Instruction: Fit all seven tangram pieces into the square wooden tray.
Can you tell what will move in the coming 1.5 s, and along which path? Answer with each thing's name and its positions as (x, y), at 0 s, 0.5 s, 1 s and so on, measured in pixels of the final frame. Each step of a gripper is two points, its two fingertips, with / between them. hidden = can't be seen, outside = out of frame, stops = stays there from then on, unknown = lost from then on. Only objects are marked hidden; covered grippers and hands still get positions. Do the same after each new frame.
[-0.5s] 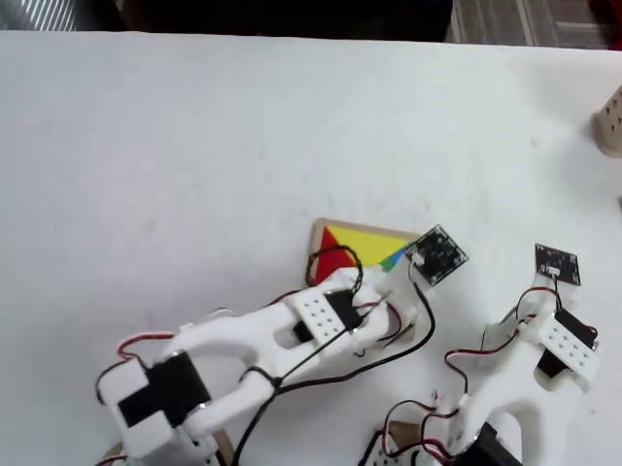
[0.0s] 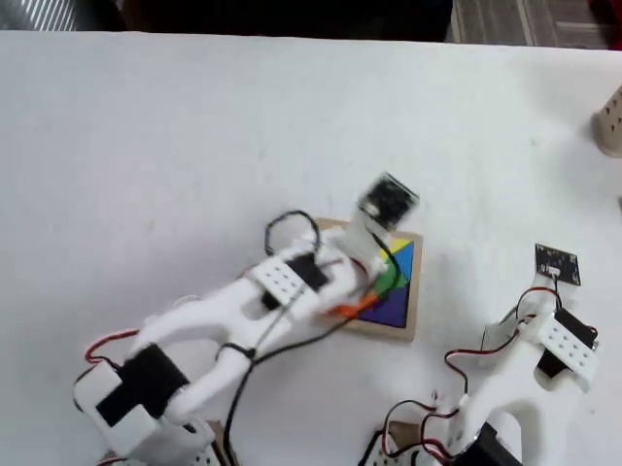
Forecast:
left gripper: (358, 282)/(346, 270) (231, 264)/(214, 258) (203, 293)/(186, 289) (175, 322)/(157, 320)
right gripper: (443, 328)/(431, 329) (443, 328)/(431, 329) (420, 333)/(408, 336) (396, 338)/(385, 342)

